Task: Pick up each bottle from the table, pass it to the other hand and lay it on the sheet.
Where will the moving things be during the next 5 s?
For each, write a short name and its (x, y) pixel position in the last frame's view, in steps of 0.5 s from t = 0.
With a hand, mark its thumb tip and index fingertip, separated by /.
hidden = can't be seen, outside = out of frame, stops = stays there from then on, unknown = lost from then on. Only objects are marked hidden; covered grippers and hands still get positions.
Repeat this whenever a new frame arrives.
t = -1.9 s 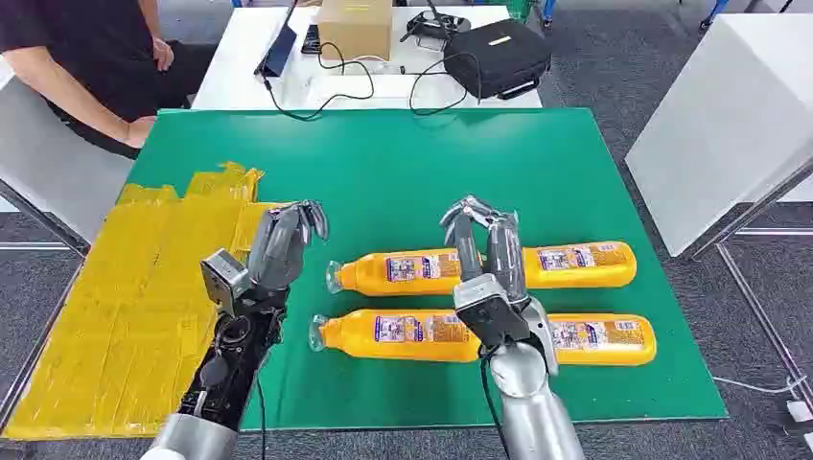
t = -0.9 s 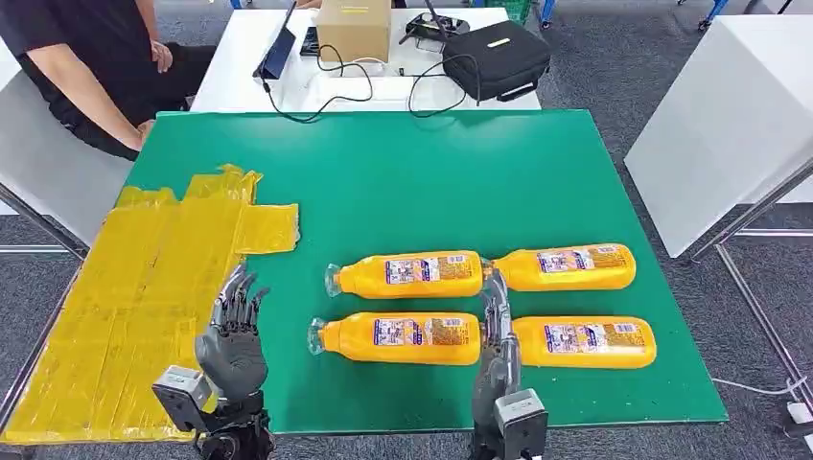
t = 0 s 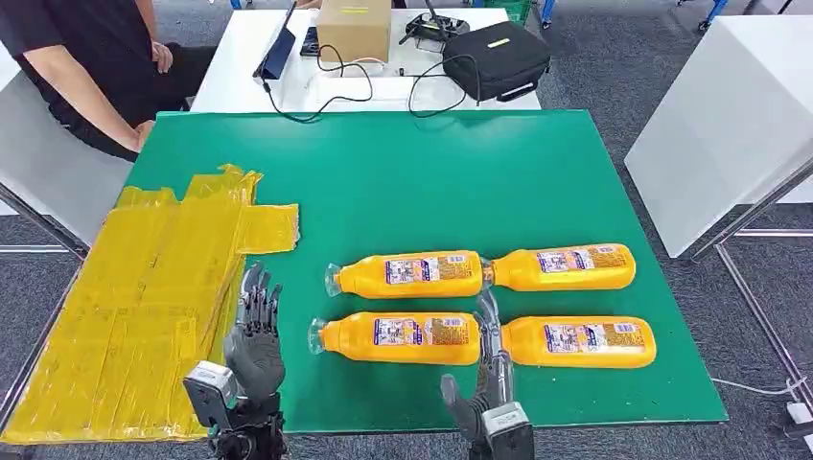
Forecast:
left robot hand: (239, 323)/(255, 264) (237, 327)/(256, 267) (231, 332)/(251, 270) (204, 338)/(221, 274) (175, 347)/(194, 280) (169, 351)/(188, 282) (193, 344)/(212, 275) (225, 331)/(247, 264) (241, 321)/(265, 255) (247, 315)/(271, 249) (254, 311)/(279, 245)
right robot hand: (447, 377)/(484, 288) (429, 380)/(478, 291) (416, 381)/(467, 291) (427, 378)/(441, 286) (428, 372)/(422, 281) (415, 375)/(416, 283) (411, 381)/(429, 289) (416, 385)/(451, 296) (413, 381)/(450, 294) (406, 372)/(433, 287) (403, 367)/(425, 285)

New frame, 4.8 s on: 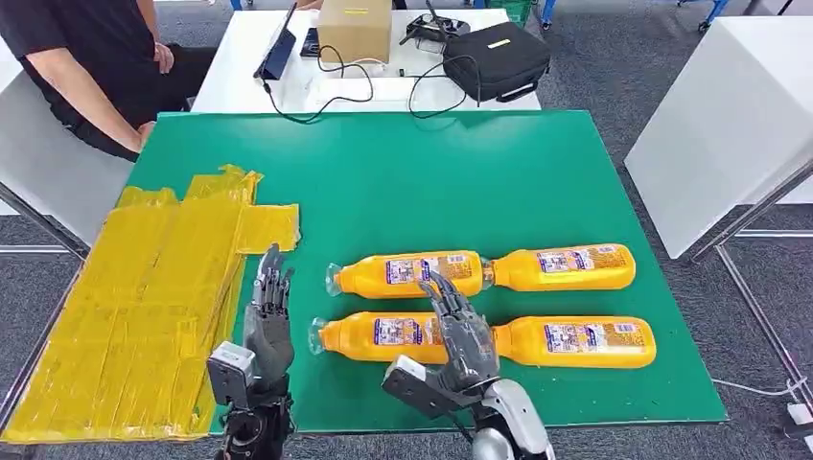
orange detergent bottle: (398, 338) (398, 338) (398, 338) (398, 338) (398, 338) (398, 338) (399, 335) (401, 331) (401, 327) (400, 322) (400, 312)
left robot hand: (250, 311)/(274, 245) (261, 310)/(285, 245) (271, 308)/(296, 245) (264, 311)/(289, 248) (259, 313)/(287, 249) (259, 310)/(289, 244) (262, 304)/(293, 237) (266, 298)/(297, 230) (268, 294)/(298, 225) (267, 290)/(296, 221) (264, 285)/(293, 216)
right robot hand: (401, 366)/(423, 282) (404, 369)/(427, 289) (407, 371)/(431, 296) (401, 377)/(421, 299) (411, 374)/(416, 297) (412, 378)/(411, 302) (416, 375)/(418, 305) (422, 370)/(428, 306) (429, 363)/(437, 305) (437, 355)/(445, 303) (439, 345)/(443, 293)
human hand on the right: (160, 69)/(169, 70) (160, 69)/(169, 70) (160, 69)/(169, 70) (160, 69)/(169, 70) (160, 69)/(169, 70) (160, 69)/(169, 70) (161, 70)/(170, 72) (162, 73)/(171, 74) (163, 77)/(171, 78) (163, 83)/(171, 84) (163, 85)/(171, 86)

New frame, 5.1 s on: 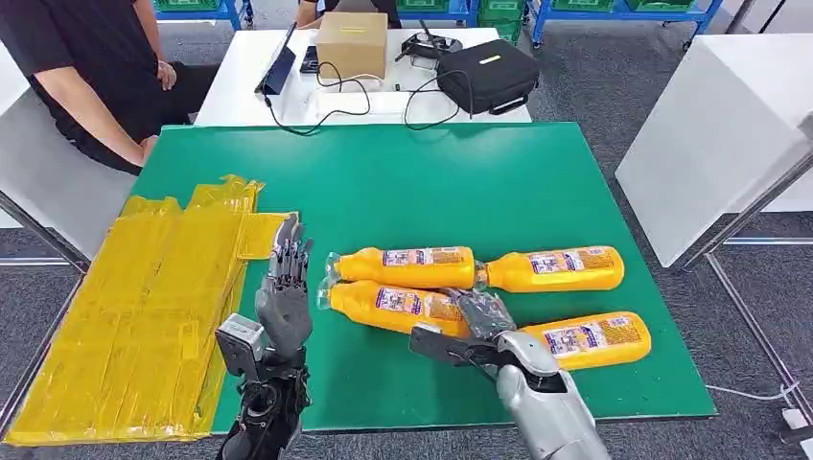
orange detergent bottle: (400, 310) (398, 319) (372, 299) (346, 279) (334, 264) (343, 255) (337, 255) (317, 273) (299, 293) (290, 302) (287, 304)
left robot hand: (263, 283)/(292, 216) (241, 285)/(260, 224) (182, 305)/(194, 245) (122, 326)/(129, 267) (127, 334)/(128, 273) (229, 324)/(224, 258) (288, 315)/(283, 247) (311, 301)/(295, 236) (315, 305)/(292, 240) (305, 311)/(285, 250) (303, 310)/(284, 257)
right robot hand: (440, 343)/(442, 291) (442, 351)/(443, 299) (426, 332)/(420, 278) (410, 314)/(397, 258) (403, 301)/(388, 243) (411, 298)/(400, 239) (407, 301)/(397, 241) (387, 318)/(378, 256) (366, 339)/(359, 278) (356, 349)/(351, 288) (353, 351)/(350, 290)

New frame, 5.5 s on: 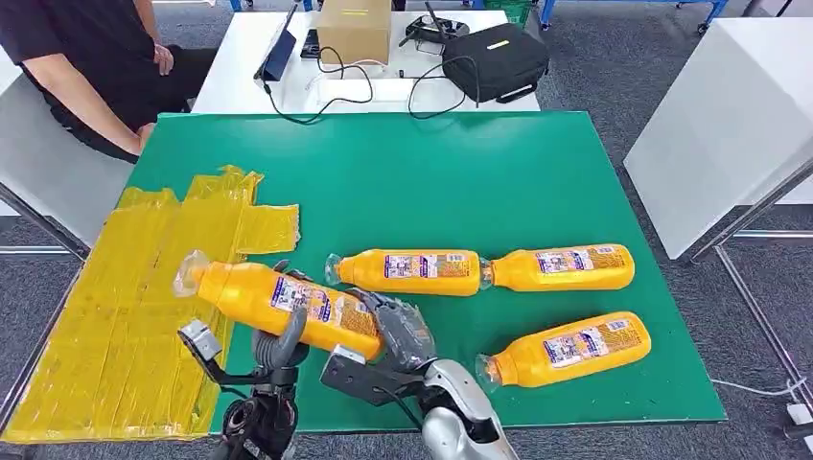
orange detergent bottle: (283, 305) (244, 282) (216, 268) (230, 288) (217, 288) (233, 279) (242, 274) (244, 274) (246, 274) (229, 260) (219, 141)
left robot hand: (301, 309)/(282, 263) (277, 290)/(244, 255) (254, 283)/(215, 248) (237, 320)/(225, 248) (243, 316)/(222, 250) (276, 305)/(245, 242) (272, 293)/(236, 229) (203, 289)/(183, 221) (161, 295)/(163, 226) (159, 312)/(182, 240) (147, 326)/(178, 248)
right robot hand: (351, 353)/(349, 291) (368, 344)/(378, 273) (382, 333)/(399, 255) (386, 314)/(393, 243) (379, 314)/(387, 244) (377, 313)/(385, 245) (377, 315)/(385, 247) (393, 326)/(410, 249) (424, 339)/(455, 248) (491, 382)/(520, 297) (564, 400)/(591, 318)
human hand on the left: (155, 123)/(158, 137) (155, 123)/(158, 137) (155, 123)/(158, 137) (155, 123)/(158, 137) (155, 123)/(158, 137) (155, 123)/(158, 137) (157, 120)/(160, 133) (170, 113)/(176, 126) (213, 181)/(225, 201) (230, 240)/(210, 257) (215, 146)/(235, 164)

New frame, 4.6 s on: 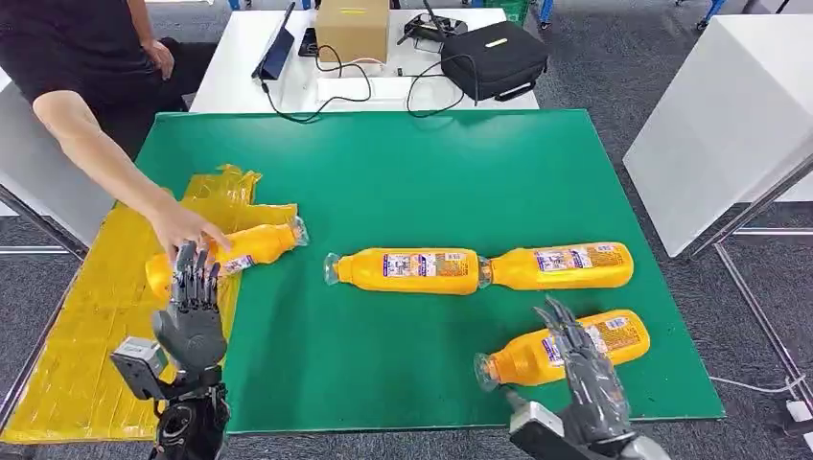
orange detergent bottle: (225, 257) (217, 112) (246, 86) stops
left robot hand: (159, 316)/(187, 244) (144, 328)/(175, 249) (153, 315)/(184, 238) (160, 311)/(189, 236) (161, 303)/(192, 228) (173, 293)/(205, 220) (186, 280)/(219, 210) (195, 272)/(227, 203) (199, 264)/(233, 197) (204, 255)/(238, 191) (208, 250)/(243, 186)
right robot hand: (507, 393)/(535, 309) (578, 402)/(605, 320) (595, 383)/(624, 314) (596, 371)/(626, 307) (590, 358)/(617, 297) (582, 379)/(607, 320) (575, 382)/(599, 324) stops
human hand on the left: (231, 248)/(203, 264) (211, 121)/(243, 139) (239, 99)/(256, 110) (192, 88)/(197, 104) (154, 125)/(157, 141) (152, 125)/(153, 144) stops

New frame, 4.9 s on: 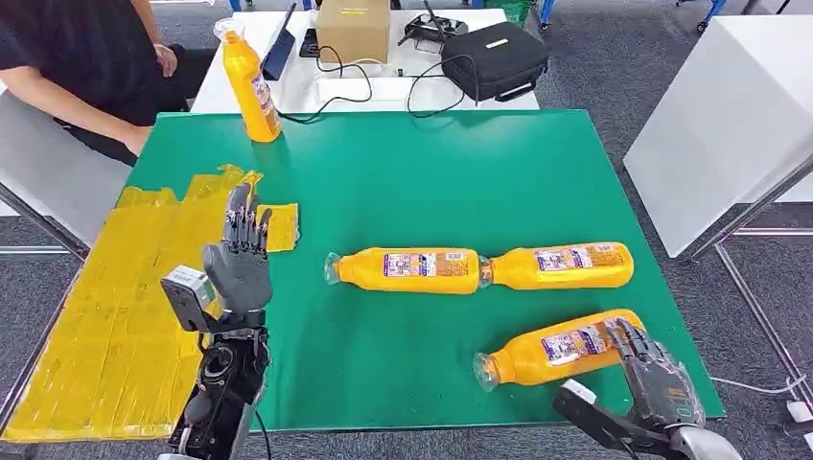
orange detergent bottle: (567, 349) (567, 349) (567, 349) (567, 349) (567, 349) (562, 342) (554, 328) (547, 315) (562, 332) (581, 378) (537, 322)
left robot hand: (207, 249)/(243, 186) (210, 253)/(246, 190) (209, 252)/(246, 190) (208, 257)/(244, 195) (206, 260)/(242, 197) (206, 253)/(242, 192) (207, 244)/(242, 183) (208, 234)/(242, 174) (204, 233)/(239, 172) (210, 235)/(242, 177) (228, 253)/(251, 198)
right robot hand: (575, 385)/(606, 324) (567, 379)/(597, 320) (563, 381)/(592, 321) (577, 396)/(607, 330) (591, 396)/(623, 329) (587, 378)/(616, 314) (576, 358)/(596, 298) (565, 338)/(576, 282) (581, 356)/(587, 307) (603, 406)/(614, 356) (570, 358)/(563, 301)

